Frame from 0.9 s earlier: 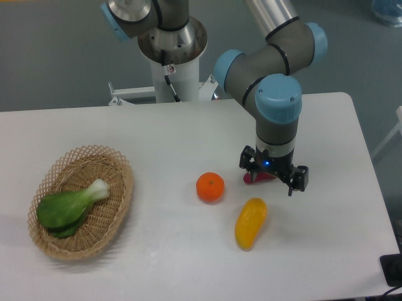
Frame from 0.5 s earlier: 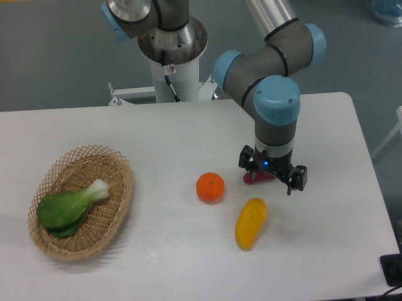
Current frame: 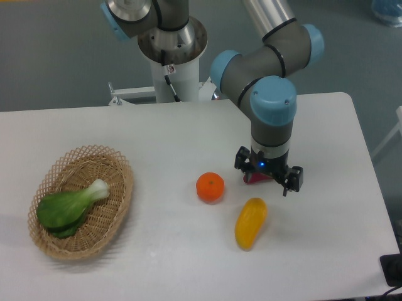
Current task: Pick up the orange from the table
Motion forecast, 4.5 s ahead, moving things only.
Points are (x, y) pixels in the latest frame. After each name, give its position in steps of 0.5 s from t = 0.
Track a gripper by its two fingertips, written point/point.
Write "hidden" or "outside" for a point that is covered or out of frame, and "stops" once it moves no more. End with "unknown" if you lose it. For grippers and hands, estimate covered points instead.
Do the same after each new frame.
round orange fruit: (210, 187) (210, 187) (210, 187) (210, 187) (210, 187) (209, 187) (218, 190) (234, 195) (247, 198) (249, 199)
gripper: (287, 191)/(253, 177) (259, 189)/(226, 177) (240, 182)/(210, 169) (226, 184)/(198, 169) (222, 189)/(194, 175) (223, 191)/(196, 177) (221, 194)/(206, 187) (244, 195)/(227, 189) (260, 200)/(240, 192) (261, 201)/(241, 192)

